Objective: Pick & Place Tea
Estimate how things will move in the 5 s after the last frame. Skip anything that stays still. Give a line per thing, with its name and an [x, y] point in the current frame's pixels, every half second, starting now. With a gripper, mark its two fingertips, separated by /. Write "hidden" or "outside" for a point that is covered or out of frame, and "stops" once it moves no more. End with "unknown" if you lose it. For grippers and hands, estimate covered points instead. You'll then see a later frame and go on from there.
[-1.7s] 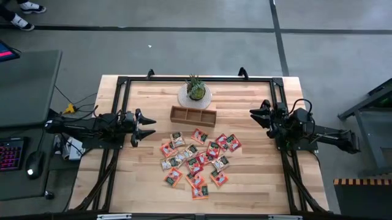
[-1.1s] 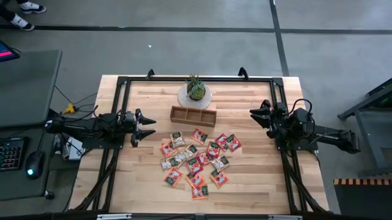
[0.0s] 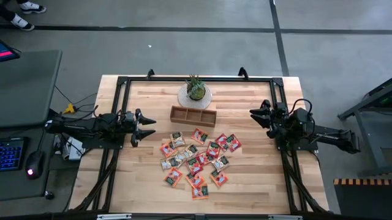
robot's left gripper: [156, 123]/[156, 132] [155, 119]/[154, 127] [152, 113]/[151, 119] [163, 120]/[165, 127] [161, 125]/[167, 130] [166, 131]/[172, 131] [167, 133]/[172, 132] [169, 136]/[175, 134] stops

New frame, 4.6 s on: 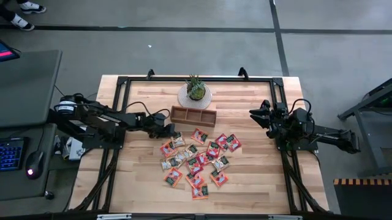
beige tea packet: [178, 139] [178, 139] [179, 139] [180, 138] [183, 136] [184, 131] [183, 127] [182, 125] [178, 117] [176, 110] [178, 108]
robot's left gripper: [171, 137]/[177, 137] [172, 137]/[176, 137] [173, 136]/[173, 136] [175, 134]/[175, 134] [179, 131]/[179, 131] [179, 127]/[179, 127] [179, 124]/[179, 124] [177, 122]/[177, 122] [173, 114]/[173, 114] [169, 101]/[169, 101] [175, 100]/[175, 100]

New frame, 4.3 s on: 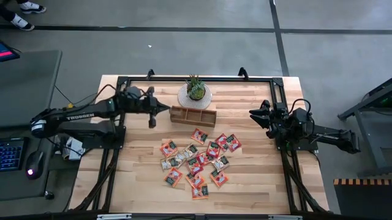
robot's left gripper: [170, 107]/[170, 107] [173, 100]/[173, 100] [176, 101]/[176, 101] [175, 103]/[175, 103] [174, 105]/[174, 105] [176, 106]/[176, 106] [176, 104]/[176, 104] [176, 105]/[176, 105] [175, 101]/[176, 106] [174, 105]/[174, 111] [171, 125]/[170, 130]

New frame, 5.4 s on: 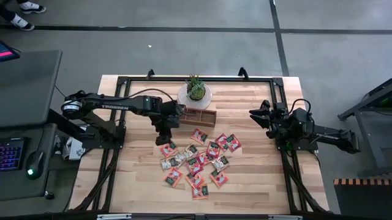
beige tea packet: [169, 163] [169, 163] [169, 163] [169, 163] [170, 164] [170, 164] [170, 164] [170, 165] [170, 165] [169, 164] [174, 153]
robot's left gripper: [172, 139]/[171, 144] [173, 151]/[173, 155] [173, 153]/[174, 159] [172, 154]/[174, 161] [172, 157]/[173, 164] [172, 157]/[174, 164] [172, 159]/[173, 162] [173, 160]/[173, 160] [173, 160]/[173, 160] [173, 158]/[173, 158] [175, 150]/[175, 150]

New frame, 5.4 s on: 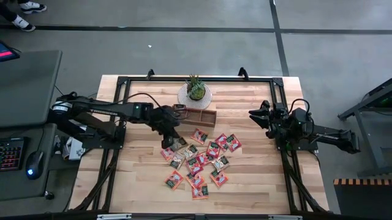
beige tea packet: [178, 144] [185, 123] [187, 109] [181, 106] [178, 104] [180, 105] [181, 107] stops
robot's left gripper: [180, 137]/[180, 137] [186, 116]/[186, 116] [182, 106]/[182, 106] [176, 104]/[176, 104] [172, 100]/[172, 100] [175, 101]/[175, 101] [177, 104]/[177, 104] [176, 103]/[176, 103] [176, 104]/[177, 105] [177, 101]/[178, 104] [179, 108]/[179, 111]

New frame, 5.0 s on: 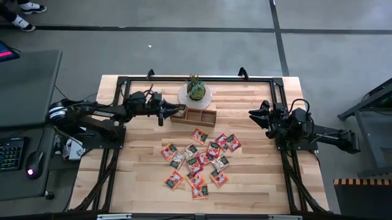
robot's left gripper: [179, 108]/[179, 111] [176, 120]/[176, 125] [174, 134]/[174, 136] [174, 133]/[174, 133] [180, 133]/[180, 134] [187, 137]/[187, 137] [189, 140]/[189, 140] [195, 149]/[195, 150] [193, 144]/[193, 144] [183, 136]/[183, 136] [166, 135]/[166, 135]
robot's right gripper: [250, 116]/[249, 113] [250, 116]/[249, 113] [250, 116]/[249, 113] [250, 116]/[249, 113] [250, 116]/[249, 113] [250, 117]/[249, 113] [249, 120]/[248, 116] [245, 128]/[244, 124] [241, 146]/[241, 144] [229, 150]/[229, 146] [204, 158]/[203, 155]

